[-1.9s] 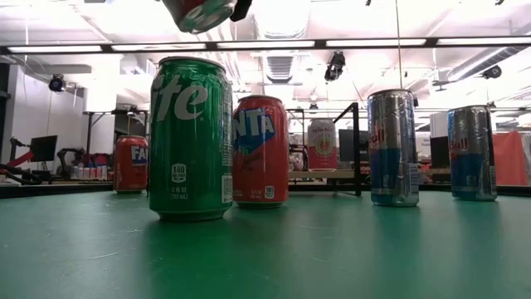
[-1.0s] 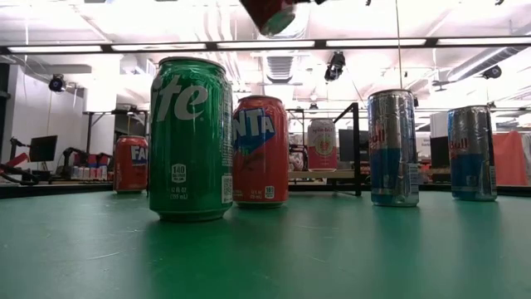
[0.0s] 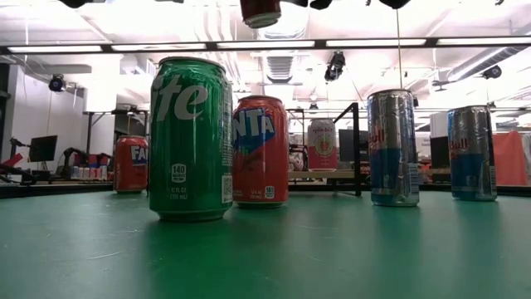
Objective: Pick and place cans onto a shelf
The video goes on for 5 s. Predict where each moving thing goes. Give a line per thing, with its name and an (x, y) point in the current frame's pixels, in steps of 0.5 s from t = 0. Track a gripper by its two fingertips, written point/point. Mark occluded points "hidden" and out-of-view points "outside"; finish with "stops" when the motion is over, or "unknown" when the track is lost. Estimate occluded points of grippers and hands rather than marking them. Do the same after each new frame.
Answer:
pink and white Spindrift can: (261, 8) (265, 9) (265, 11) (263, 12) (261, 12) (261, 12) (256, 14) hidden hidden (246, 1) (256, 5)
robot's right gripper: outside outside outside/(266, 2) outside/(264, 2) outside/(264, 4) outside/(265, 4) outside/(268, 5) outside outside outside outside

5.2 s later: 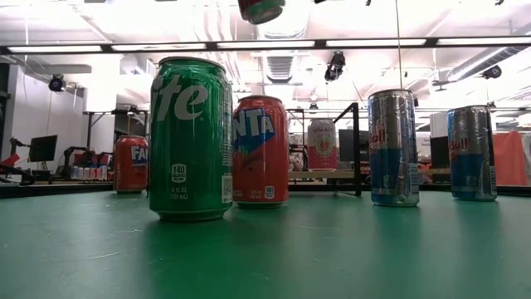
pink and white Spindrift can: (261, 7) (284, 35) (315, 81) (321, 74) (326, 68) (329, 64) (329, 64) (329, 65) (323, 74) (312, 94) (313, 116)
robot's left gripper: outside outside outside (263, 1)/outside (298, 37)/(300, 18) (309, 41)/(311, 23) (321, 45)/(323, 25) (322, 44)/(324, 28) (315, 57)/(316, 41) (310, 78)/(312, 69) (315, 100)/(319, 93)
robot's right gripper: outside (271, 32)/(292, 43) (302, 75)/(325, 82) (314, 59)/(339, 64) (314, 60)/(339, 63) (313, 58)/(337, 59) (313, 59)/(337, 59) (313, 59)/(337, 59) (310, 55)/(341, 57) (303, 18)/(333, 21) outside

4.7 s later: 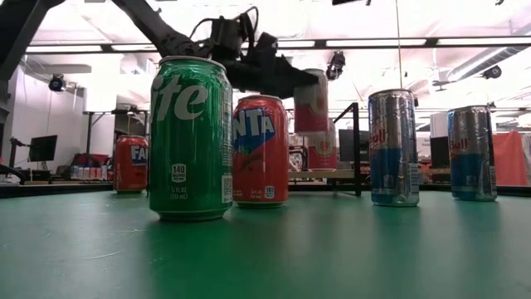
pink and white Spindrift can: (311, 102) (314, 125) (318, 120) (322, 122) (322, 130) (321, 135) (321, 136) stops
robot's left gripper: (311, 85)/(314, 77) (314, 106)/(319, 99) (317, 101)/(323, 92) (316, 101)/(327, 92) (315, 109)/(329, 102) (315, 114)/(330, 107) (315, 115)/(329, 108) (316, 122)/(331, 115) (313, 121)/(332, 113) (310, 99)/(327, 89) (282, 52)/(290, 44)
robot's right gripper: outside/(329, 3) outside outside outside outside outside outside outside outside outside outside

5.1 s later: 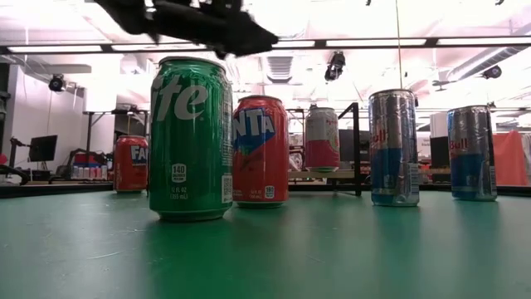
robot's left gripper: (270, 45)/(275, 39) (239, 42)/(239, 41) (247, 39)/(247, 39) (247, 40)/(247, 40) (247, 40)/(247, 40) (247, 41)/(247, 41) (247, 41)/(247, 41) (247, 41)/(247, 41) (247, 36)/(247, 36) stops
robot's right gripper: outside (288, 38)/(288, 38) (321, 101)/(321, 101) (313, 107)/(313, 107) (313, 113)/(313, 113) (319, 114)/(320, 114) (325, 114)/(325, 114) (326, 106)/(326, 106) (313, 109)/(313, 109) (314, 119)/(314, 119) (315, 119)/(315, 119)

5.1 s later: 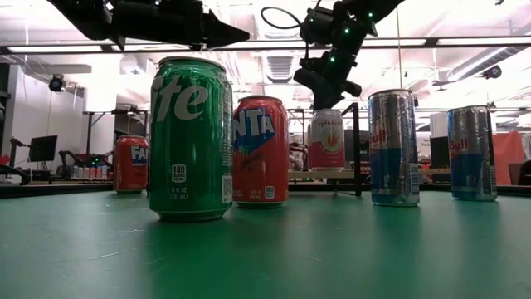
robot's left gripper: (246, 35)/(246, 35) (246, 35)/(246, 35) (246, 33)/(246, 33) (246, 33)/(246, 33) (246, 33)/(246, 33) (246, 33)/(246, 33) (246, 31)/(246, 31) (235, 5)/(235, 5) outside outside outside
robot's right gripper: (315, 119)/(315, 119) (314, 118)/(314, 118) (313, 115)/(314, 115) (320, 118)/(321, 118) (328, 121)/(328, 121) (326, 120)/(326, 120) (321, 111)/(321, 111) (318, 82)/(318, 83) (317, 43)/(318, 44) (366, 45)/(385, 59) (374, 73)/(399, 82)

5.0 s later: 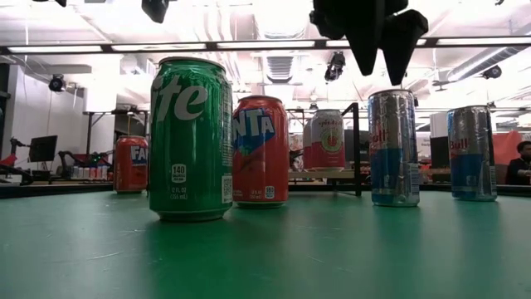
silver and blue Red Bull can: (393, 148) (393, 148) (395, 148) (369, 107) (304, 42) (257, 27) (247, 47) (248, 48) (249, 49) (246, 51) (242, 52)
robot's left gripper: outside outside outside outside outside outside (218, 37)/(223, 36) (232, 42)/(239, 42) (242, 45)/(251, 46) (241, 39)/(253, 36) (242, 41)/(252, 40)
robot's right gripper: (374, 73)/(399, 82) (383, 98)/(405, 100) (386, 117)/(399, 115) (372, 83)/(385, 84) (307, 13)/(322, 20) (258, 3)/(271, 11) (250, 22)/(264, 28) (248, 22)/(261, 28) (249, 23)/(262, 29) (243, 21)/(257, 28) (240, 26)/(254, 33)

